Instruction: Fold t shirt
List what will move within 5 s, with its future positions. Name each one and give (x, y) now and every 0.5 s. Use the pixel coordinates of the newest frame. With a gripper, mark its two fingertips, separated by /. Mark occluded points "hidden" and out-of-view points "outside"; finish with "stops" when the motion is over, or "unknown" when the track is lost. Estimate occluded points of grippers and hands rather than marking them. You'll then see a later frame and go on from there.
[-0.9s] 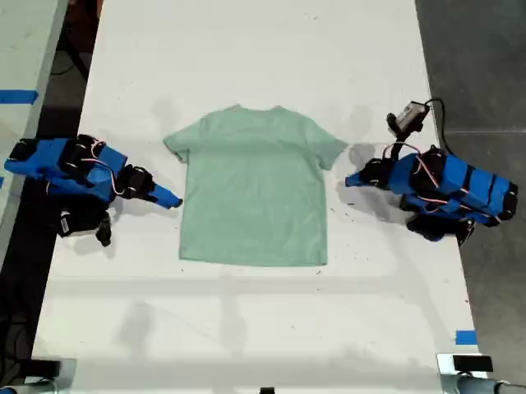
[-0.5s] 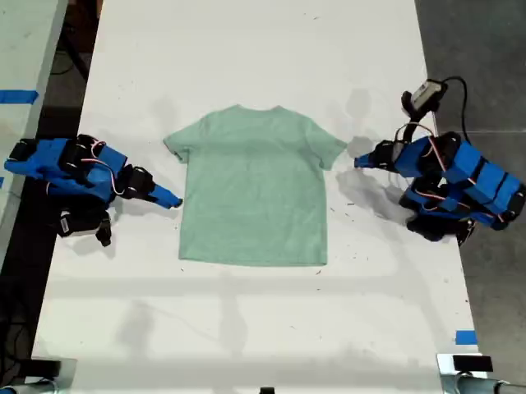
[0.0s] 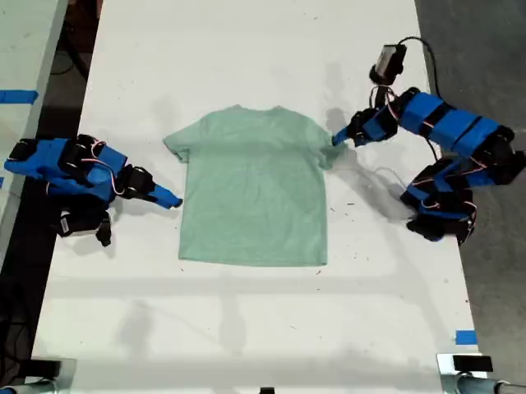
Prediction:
robot's right gripper: (353, 140)/(367, 143) (348, 145)/(364, 148) (348, 136)/(350, 137) (294, 136)/(296, 136) (279, 153)/(296, 147) (341, 164)/(342, 164) (348, 188)/(349, 188) stops

